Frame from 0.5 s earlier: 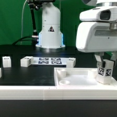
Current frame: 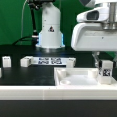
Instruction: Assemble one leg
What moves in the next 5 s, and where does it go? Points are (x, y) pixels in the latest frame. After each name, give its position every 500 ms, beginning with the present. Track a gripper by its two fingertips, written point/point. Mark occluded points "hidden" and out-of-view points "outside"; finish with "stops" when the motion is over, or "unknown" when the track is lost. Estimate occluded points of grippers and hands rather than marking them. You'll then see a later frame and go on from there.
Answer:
gripper: (101, 67)/(111, 67) (100, 67)/(109, 68) (99, 67)/(107, 68) (95, 66)/(114, 69) (93, 67)/(116, 69) (95, 68)/(116, 67) (99, 68)/(112, 67) (100, 67)/(110, 67) (100, 67)/(110, 68) (101, 66)/(108, 68) (97, 66)/(112, 69)

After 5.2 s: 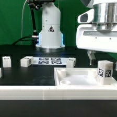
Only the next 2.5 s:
white table leg with tags: (105, 73) (105, 73) (105, 73) (106, 72) (106, 72) (100, 72)
white square tabletop: (86, 79) (86, 79) (86, 79) (86, 79) (86, 79) (81, 78)
gripper: (95, 66)/(115, 69) (93, 66)/outside (95, 67)/outside (100, 67)/(113, 67) (101, 67)/(111, 67) (96, 66)/(107, 67)

